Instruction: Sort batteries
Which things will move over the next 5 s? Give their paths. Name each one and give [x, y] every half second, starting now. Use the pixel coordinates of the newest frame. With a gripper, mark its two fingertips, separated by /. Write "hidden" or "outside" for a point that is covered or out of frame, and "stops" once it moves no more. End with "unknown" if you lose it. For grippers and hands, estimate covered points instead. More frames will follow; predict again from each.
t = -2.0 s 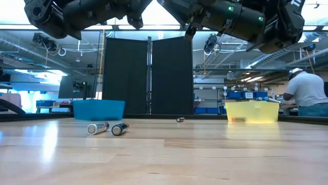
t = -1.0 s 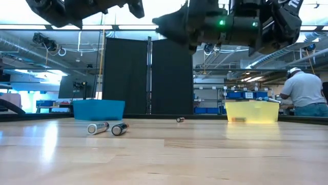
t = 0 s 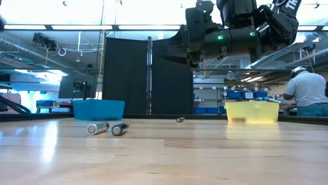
robot's left gripper: outside outside outside outside outside [58, 61]/[52, 58] [87, 54]/[83, 51] [137, 30]/[137, 30] [150, 12]/[149, 9] [153, 34]/[153, 20] [163, 45]/[164, 31]
robot's right gripper: [152, 49]/[155, 55] [153, 51]/[156, 57] [153, 55]/[156, 61] [159, 86]/[162, 93] [140, 83]/[148, 92] [110, 131]/[124, 129] [118, 133]/[127, 131] [157, 94]/[161, 90] [168, 56]/[172, 52] [171, 48]/[175, 43] [167, 42]/[171, 37]

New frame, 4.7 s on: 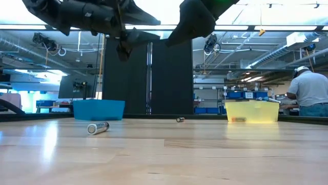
black and copper battery: hidden hidden hidden [155, 36] [127, 52] [108, 76] hidden hidden hidden hidden hidden
robot's left gripper: [158, 38]/[159, 24] [166, 43]/[167, 28] [174, 40]/[174, 32] [165, 34]/[165, 30] [124, 57]/[125, 55] [105, 86]/[106, 86] [102, 110]/[103, 110] [103, 119]/[104, 119] [104, 116]/[108, 117] [120, 93]/[125, 92] [126, 74]/[130, 70]
robot's right gripper: [168, 45]/[173, 40] [166, 41]/[170, 36] [166, 41]/[170, 36] [165, 42]/[173, 37] [176, 59]/[179, 56] [171, 74]/[172, 74] [174, 80]/[174, 80] [173, 80]/[173, 80] [169, 76]/[170, 75] [168, 79]/[168, 78] [166, 83]/[166, 83]

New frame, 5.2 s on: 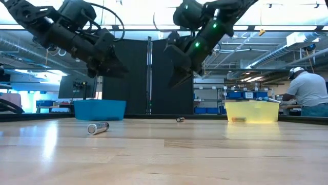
black and red battery: [180, 120] [180, 120] [182, 119] [184, 119] [186, 107] [236, 82] [254, 107] hidden [258, 120] stops
robot's left gripper: [124, 76]/[129, 71] [123, 77]/[127, 72] [123, 76]/[126, 71] [123, 76]/[126, 71] [123, 75]/[126, 70] [123, 74]/[125, 69] [124, 72]/[126, 67] [126, 69]/[128, 63] [127, 66]/[129, 60] [126, 58]/[123, 55] [116, 55]/[113, 55]
robot's right gripper: [168, 87]/[169, 87] [182, 103]/[191, 106] [176, 119]/[186, 123] [184, 121]/[189, 122] [188, 110]/[190, 110] [240, 83]/[241, 82] [252, 107]/[253, 106] [252, 117]/[253, 116] [250, 114]/[254, 111] [241, 84]/[241, 84] [229, 77]/[230, 77]

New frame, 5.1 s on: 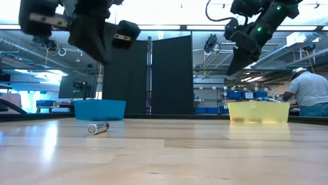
silver battery: [98, 128] [98, 128] [98, 128] [100, 128] [102, 128] [101, 128] [99, 128] [90, 98] [40, 38] hidden hidden
black and red battery: [260, 120] [261, 120] stops
robot's left gripper: [108, 62]/[107, 62] [101, 94]/[94, 94] [115, 111]/[94, 113] [112, 124]/[92, 127] [102, 129]/[94, 130] [101, 130]/[91, 130] [100, 138]/[88, 140] [99, 100]/[93, 100] [42, 38]/[35, 35] outside outside
robot's right gripper: [228, 75]/[228, 75] [226, 74]/[226, 74] [226, 74]/[226, 74] [225, 73]/[226, 73] [225, 73]/[225, 73] [225, 73]/[225, 73] [225, 73]/[225, 73] [225, 77]/[225, 77] [222, 83]/[222, 83] [213, 68]/[213, 68] [211, 63]/[211, 63]

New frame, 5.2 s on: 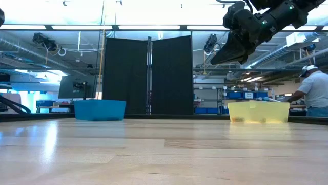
robot's left gripper: outside outside outside outside outside outside outside outside [107, 23]/[107, 23] [135, 24]/[135, 24] [110, 27]/[110, 27]
robot's right gripper: [211, 63]/[211, 63] [211, 63]/[211, 63] [211, 63]/[211, 63] [211, 63]/[211, 63] [211, 63]/[211, 63] [212, 63]/[212, 63] [213, 63]/[213, 63] [214, 65]/[214, 66] [214, 66]/[214, 66] [225, 76]/[225, 76] [243, 64]/[243, 64]

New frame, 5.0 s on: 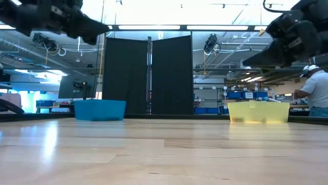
robot's left gripper: [110, 27]/[110, 27] [91, 31]/[91, 31] [85, 40]/[85, 40] [90, 31]/[90, 31] [92, 53]/[92, 53] [92, 60]/[92, 60] stops
robot's right gripper: [243, 64]/[243, 64] [256, 68]/[256, 68] [257, 56]/[257, 56] [260, 50]/[260, 50] [253, 52]/[253, 52] [249, 61]/[249, 62] [249, 66]/[249, 67] stops

